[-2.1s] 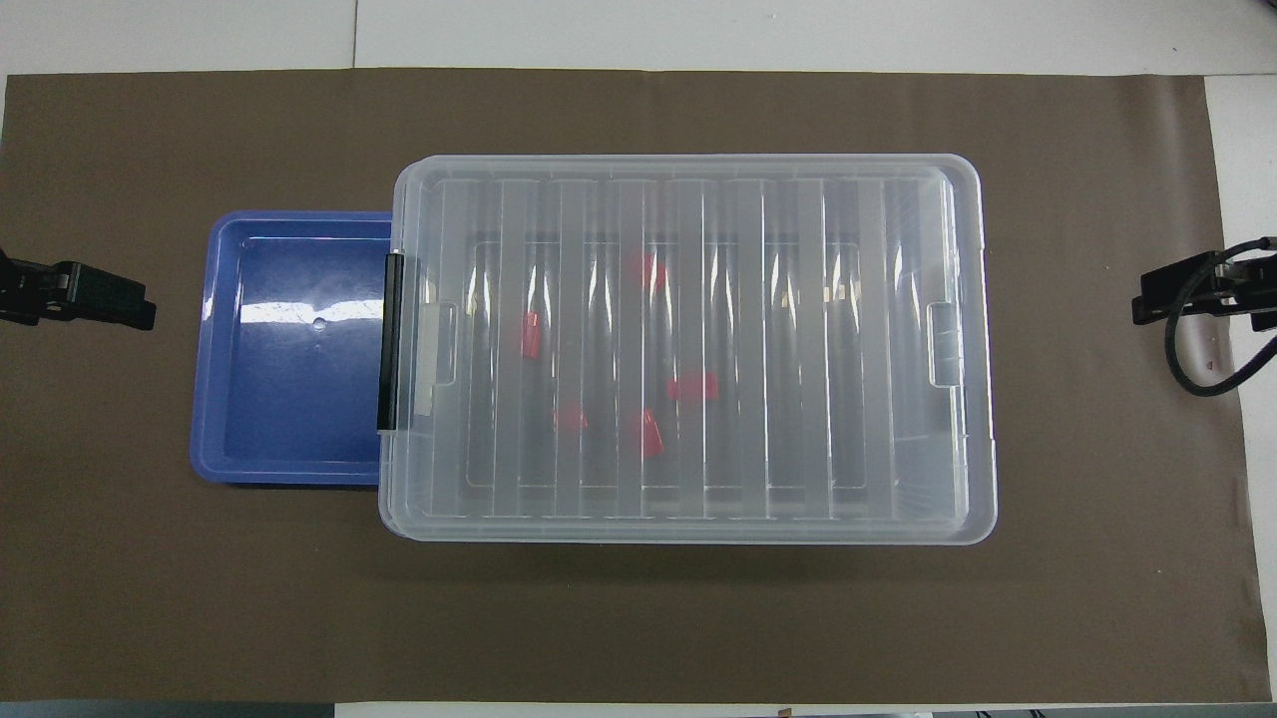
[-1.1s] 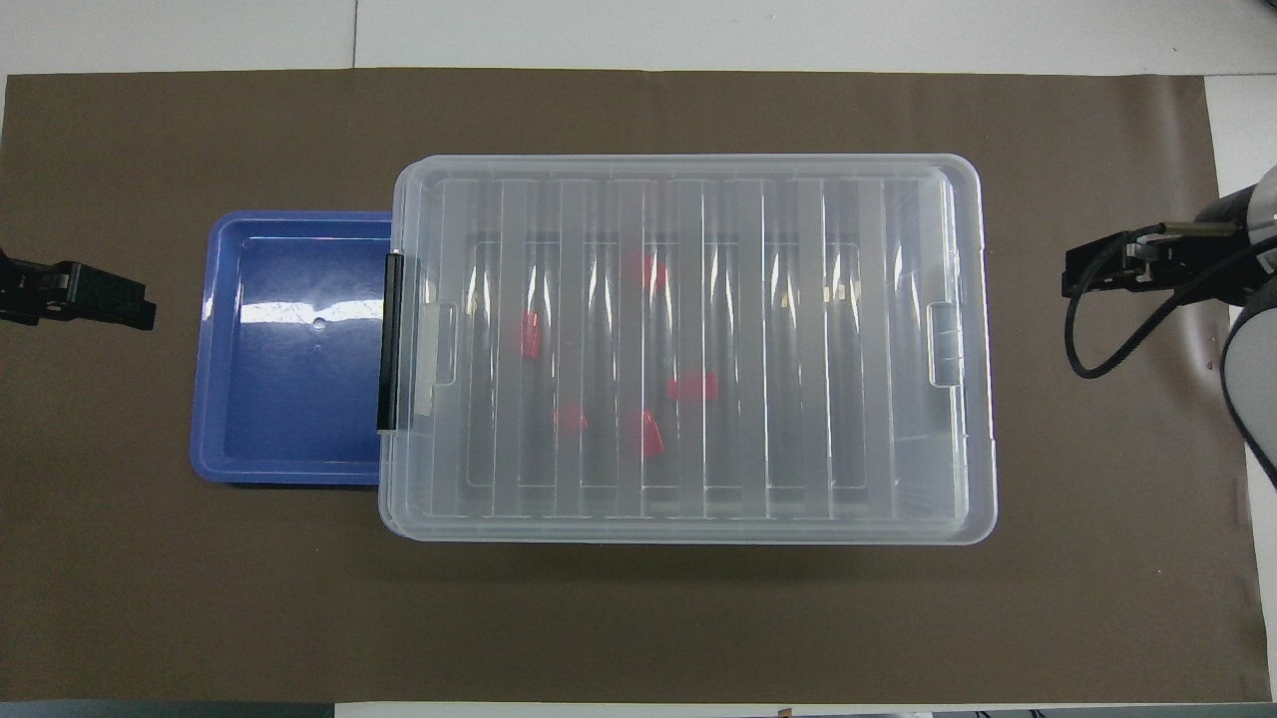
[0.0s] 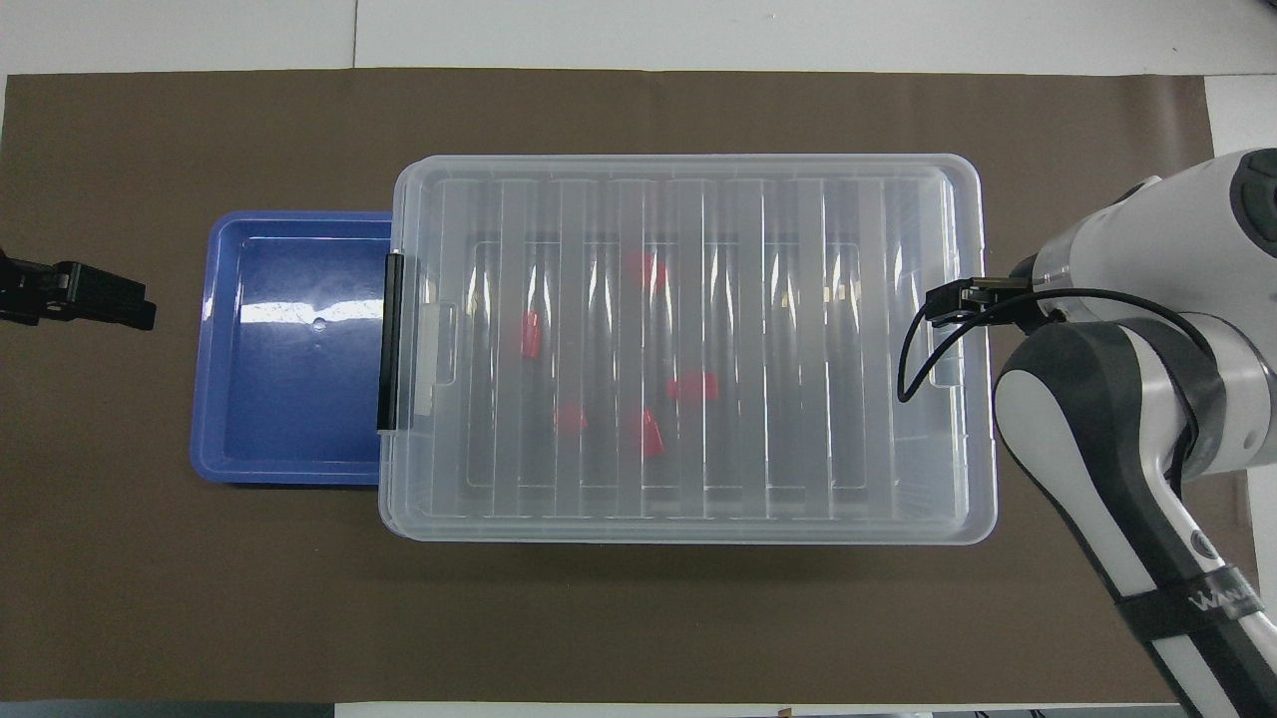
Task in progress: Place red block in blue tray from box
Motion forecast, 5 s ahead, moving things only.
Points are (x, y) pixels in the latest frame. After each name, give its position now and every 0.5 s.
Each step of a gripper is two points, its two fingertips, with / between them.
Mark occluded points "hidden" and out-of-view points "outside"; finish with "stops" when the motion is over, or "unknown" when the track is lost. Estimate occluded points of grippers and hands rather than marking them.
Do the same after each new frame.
clear plastic lid: (688, 347) (698, 347) (734, 348) (786, 349) (828, 349) (869, 351) (884, 353) stops
robot's left gripper: (134, 312)/(22, 309) (134, 312)/(22, 309) (134, 312)/(22, 309) (134, 312)/(22, 309) (136, 314)/(24, 311) (231, 314)/(122, 302) (450, 350)/(351, 346) (523, 350)/(441, 345) (547, 350)/(474, 344) (559, 347)/(494, 344) (535, 340)/(510, 339)
robot's right gripper: (1027, 320)/(943, 313) (1036, 324)/(953, 318) (1095, 319)/(1011, 319) (1153, 320)/(1070, 324) (1196, 324)/(1112, 331) (1222, 327)/(1139, 338) (1236, 330)/(1152, 341) (1238, 331)/(1155, 342) (1246, 293)/(1155, 306) outside/(1175, 304) outside/(1178, 306)

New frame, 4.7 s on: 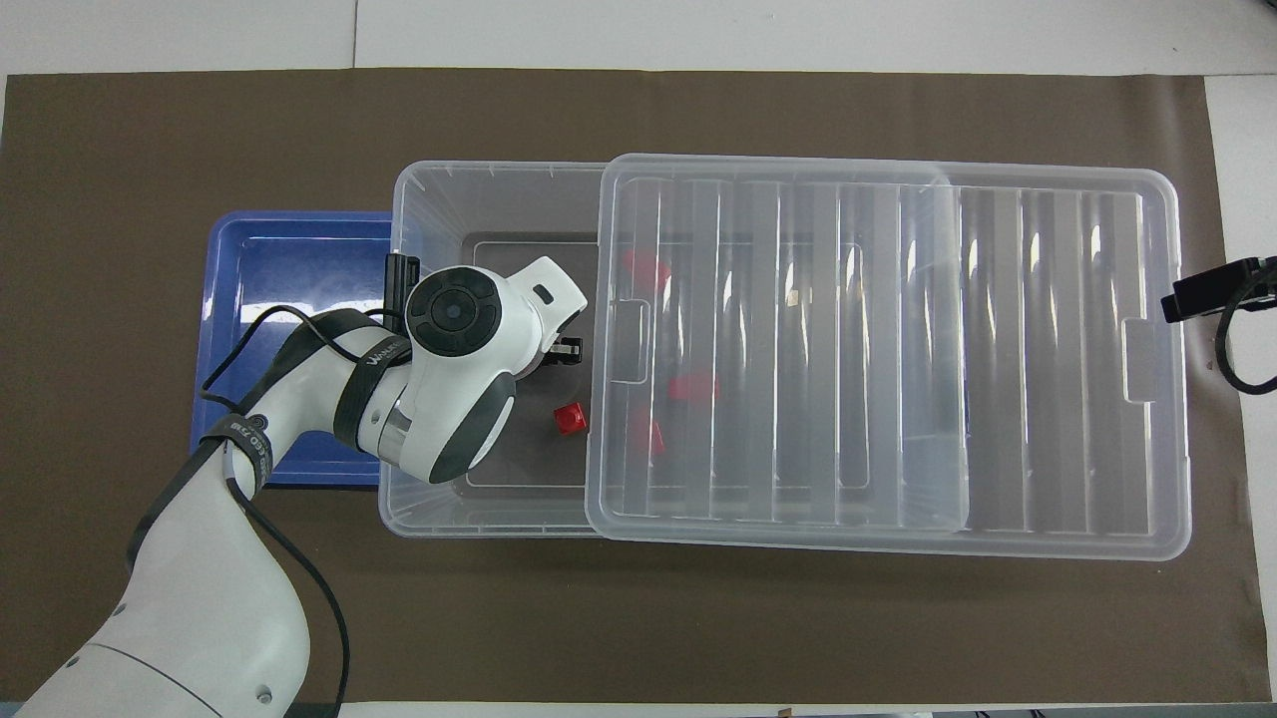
clear plastic lid: (888, 355) (888, 355) (888, 355) (888, 355) (888, 355) (888, 355) (888, 355) (888, 355) (883, 354) (860, 351) (823, 348)
red block: hidden hidden hidden (271, 295) (275, 313) (299, 321) (313, 319) stops
robot's left gripper: (546, 345)/(505, 343) (527, 336)/(501, 335) (493, 341)/(462, 341) (342, 331)/(309, 332) (284, 343)/(255, 342) (312, 335)/(286, 334) (329, 329)/(267, 326) (287, 304)/(205, 299) (176, 270)/(73, 268) (121, 294)/(10, 292) (120, 307)/(9, 305)
robot's right gripper: outside/(1175, 307) outside/(1178, 306) outside/(1178, 306) outside/(1179, 306) outside/(1179, 306) (1275, 295)/(1182, 307) outside/(1272, 289) (1231, 304)/(1230, 304) (1197, 319)/(1197, 319) (1156, 311)/(1155, 311) (1119, 307)/(1118, 307)

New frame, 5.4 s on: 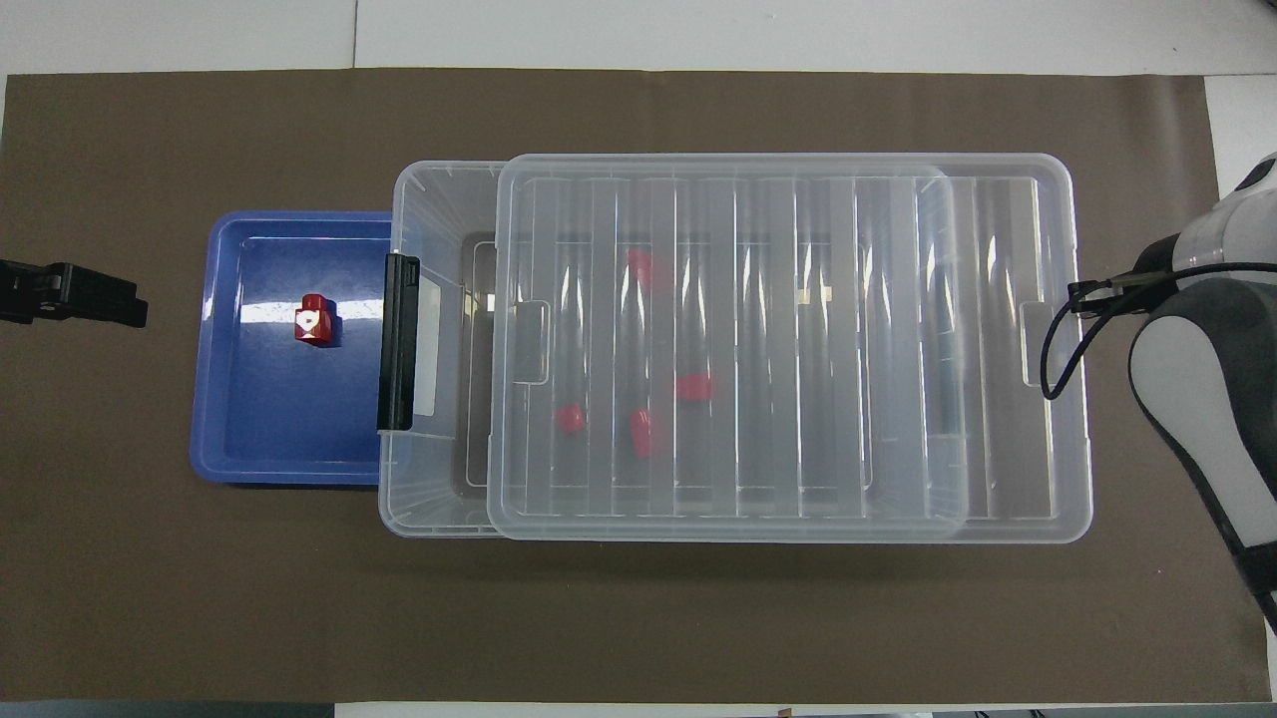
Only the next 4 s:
clear plastic lid: (788, 347) (747, 347) (722, 347) (708, 347) (693, 348) stops
robot's right gripper: (1083, 304)/(1083, 304) (1043, 304)/(1042, 304) (1018, 305)/(1017, 305) (1002, 306)/(1001, 306) (994, 307)/(994, 307) (991, 307)/(990, 307) (1008, 308)/(1007, 308) (1176, 321)/(1136, 318) (1245, 322)/(1136, 314)

